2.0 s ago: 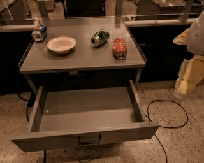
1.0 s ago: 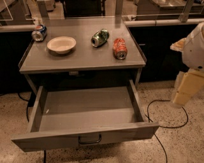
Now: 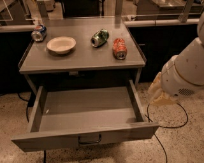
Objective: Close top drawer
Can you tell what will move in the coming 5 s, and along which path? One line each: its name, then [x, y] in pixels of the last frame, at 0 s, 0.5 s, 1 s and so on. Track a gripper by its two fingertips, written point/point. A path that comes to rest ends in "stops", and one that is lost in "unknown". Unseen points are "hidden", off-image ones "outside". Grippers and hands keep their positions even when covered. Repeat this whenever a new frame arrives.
robot gripper with yellow fingers: [149, 90]/[151, 102] [142, 106]/[142, 112] [136, 116]/[136, 122] [132, 124]/[132, 131] [126, 133]/[126, 139] [122, 135]/[122, 141] [119, 136]/[119, 143] [116, 137]/[117, 143] [114, 137]/[114, 143] [111, 138]/[112, 143] [109, 139]/[109, 145]

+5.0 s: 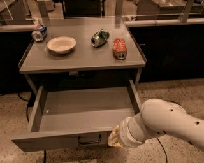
gray top drawer with black handle: [87, 116] [87, 116] [87, 116] [86, 112] [86, 108] [86, 104] [86, 102] [86, 101] [86, 96] [86, 92] [85, 90]
robot gripper with yellow fingers: [109, 139]/[109, 145] [107, 141]/[107, 146] [106, 139]/[106, 145] [107, 131]/[108, 136] [108, 123]/[108, 128] [109, 116]/[109, 121] [109, 115]/[109, 119] [107, 114]/[107, 119] [105, 108]/[105, 113] [103, 101]/[104, 105] [103, 96]/[103, 101]

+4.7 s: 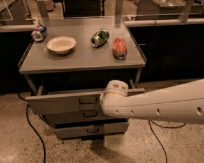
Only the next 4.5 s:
gray top drawer with black handle: [85, 91] [85, 89] [85, 88] [85, 87] [85, 87] [85, 86] [85, 85] stops
robot gripper with yellow fingers: [103, 98]/[103, 103] [103, 96]/[103, 100] [103, 93]/[104, 98] [105, 93]/[105, 98] [107, 92]/[107, 97] [108, 92]/[108, 96] [107, 91]/[107, 96] [106, 90]/[106, 95] [106, 88]/[107, 93] [107, 87]/[107, 91]

